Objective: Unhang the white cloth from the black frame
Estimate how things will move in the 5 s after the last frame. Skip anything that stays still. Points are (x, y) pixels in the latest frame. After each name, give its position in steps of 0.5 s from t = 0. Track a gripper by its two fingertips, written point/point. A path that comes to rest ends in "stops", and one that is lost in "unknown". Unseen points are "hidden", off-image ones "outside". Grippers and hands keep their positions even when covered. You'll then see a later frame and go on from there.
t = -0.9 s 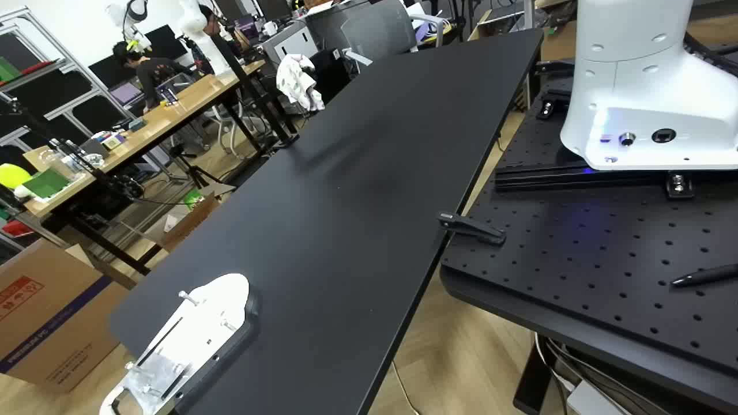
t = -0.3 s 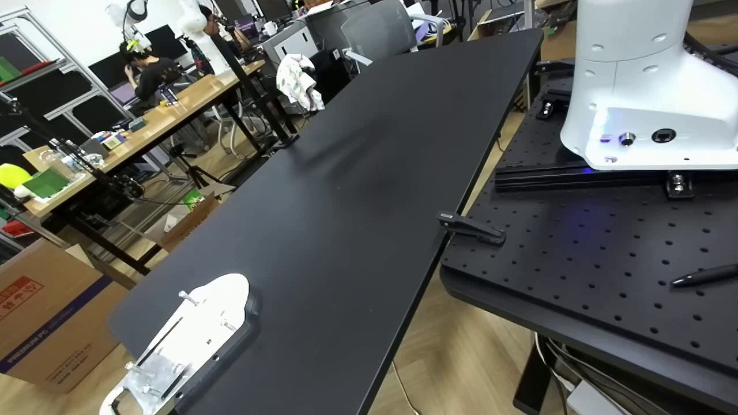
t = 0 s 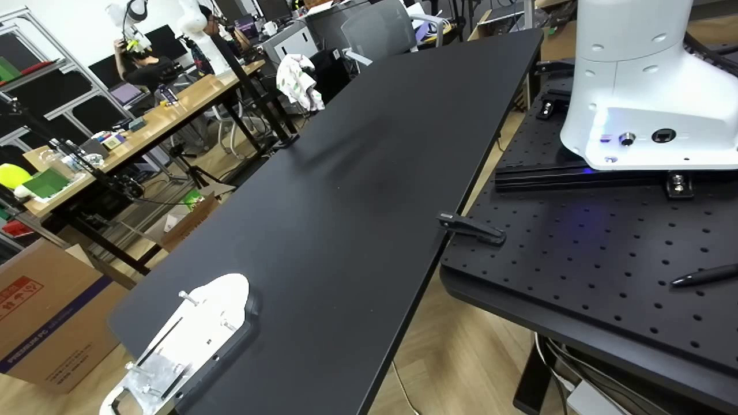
white patterned cloth: (299, 82) (299, 82) (299, 82) (299, 82) (299, 82) (299, 82) (299, 84) (300, 85) (302, 75) (314, 88) (328, 122)
black robot gripper: outside outside outside outside outside (277, 58)/(306, 41) (282, 64)/(298, 54) (287, 66)/(292, 61) (288, 51)/(294, 46) (296, 66)/(302, 61) (306, 96)/(311, 90)

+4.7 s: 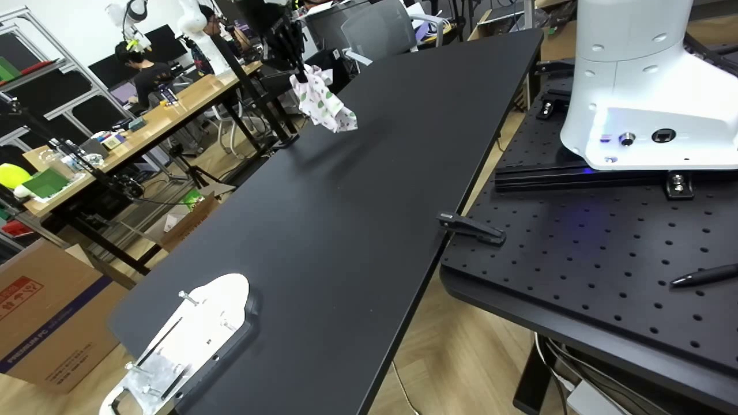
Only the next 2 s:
white patterned cloth: (322, 101) (334, 141) (346, 180) stops
black robot gripper: (302, 82)/(308, 77) (308, 109)/(314, 102) (315, 136)/(321, 127) (321, 136)/(328, 117) (325, 136)/(332, 111)

